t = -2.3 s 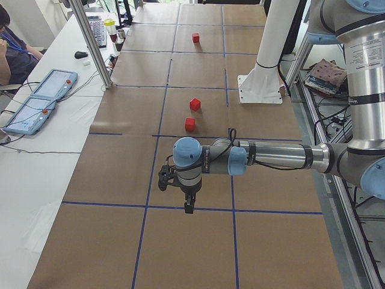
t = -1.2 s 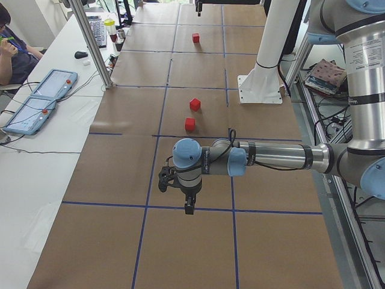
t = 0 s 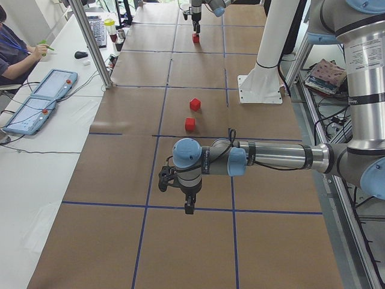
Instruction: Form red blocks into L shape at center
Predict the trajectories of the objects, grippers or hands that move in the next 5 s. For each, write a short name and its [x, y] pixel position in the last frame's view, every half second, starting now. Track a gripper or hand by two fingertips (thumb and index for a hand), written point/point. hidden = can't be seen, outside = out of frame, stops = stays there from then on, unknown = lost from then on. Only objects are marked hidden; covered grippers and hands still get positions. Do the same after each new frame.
red cube: [196, 38] [195, 37] [195, 37] [194, 40] [191, 52] [192, 72] [194, 81] [196, 83] [198, 84] stops
green plastic tool: [45, 47] [49, 47] [53, 46] [57, 45] stops
human hand: [45, 47]/[49, 48] [48, 46]/[53, 47] [52, 44]/[56, 46] [55, 43]/[59, 45] [58, 42]/[62, 44] outside outside outside outside outside outside
robot's right gripper: [198, 38]/[196, 33] [198, 42]/[195, 36] [198, 42]/[196, 38] [196, 41]/[194, 38] [192, 56]/[191, 52] [191, 80]/[192, 75] [196, 89]/[197, 84] [197, 89]/[198, 84] stops

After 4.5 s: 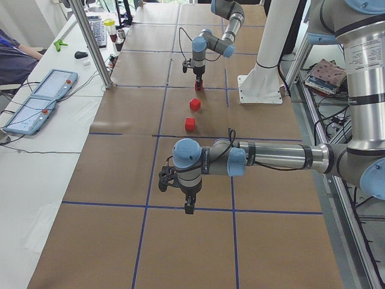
robot's left gripper: [191, 210]/[194, 188] [191, 210]/[194, 188] [190, 207]/[193, 186] [184, 197]/[189, 177] [168, 179]/[176, 161] [161, 169]/[170, 151] [164, 143]/[176, 128] [172, 113]/[181, 100] [187, 100]/[193, 90] [188, 103]/[194, 93] [191, 106]/[197, 97]
robot's right gripper: [199, 90]/[199, 85] [199, 90]/[199, 82] [187, 78]/[189, 71] [175, 47]/[176, 41] [179, 20]/[176, 15] [194, 3]/outside [206, 0]/outside stops

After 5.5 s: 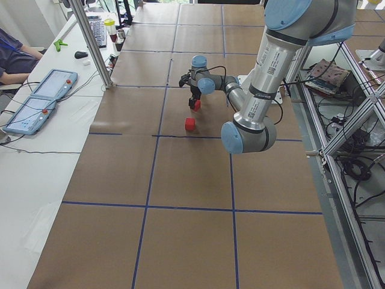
red cube: [195, 105] [195, 104] [193, 100] [190, 95] [191, 90] [192, 86] stops
robot's left gripper: [193, 109]/[198, 100] [193, 109]/[198, 102] [189, 102]/[192, 96] [186, 98]/[187, 92] [185, 89]/[185, 83] [188, 86]/[188, 81] stops

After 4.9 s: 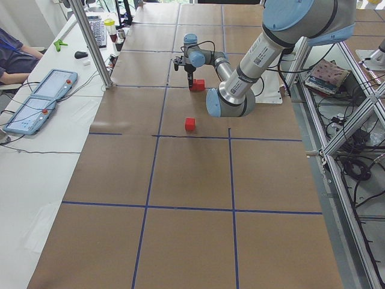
robot's left gripper: [190, 88]/[190, 83] [190, 89]/[190, 84] [190, 89]/[190, 84] [189, 88]/[189, 79] [185, 87]/[186, 77] [184, 101]/[186, 90] [183, 117]/[186, 105] [183, 123]/[186, 112] [184, 127]/[186, 116] [184, 129]/[186, 118] [187, 130]/[189, 119]

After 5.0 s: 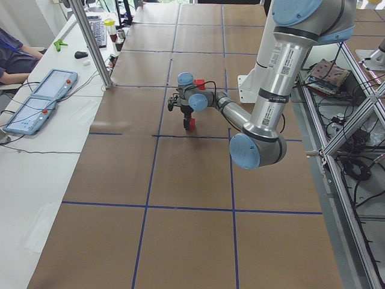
red cube: [190, 125] [190, 120] [186, 106] [186, 96] [189, 91] [190, 90] stops
robot's left gripper: [188, 130]/[189, 119] [189, 127]/[190, 119] [187, 112]/[186, 105] [187, 97]/[183, 91] [193, 95]/[185, 92] [197, 92]/[189, 91] stops

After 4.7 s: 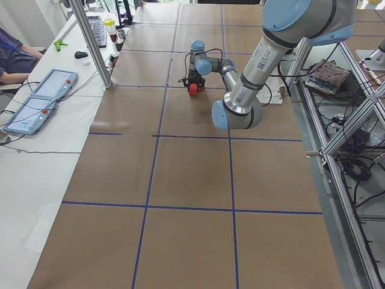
robot's left gripper: [197, 92]/[189, 92] [198, 93]/[190, 92] [199, 91]/[186, 90] [197, 87]/[184, 87] [195, 95]/[183, 90] [185, 115]/[179, 105] [168, 148]/[171, 135] [162, 182]/[169, 165] [173, 200]/[179, 180] [175, 201]/[181, 181] [176, 202]/[182, 182]

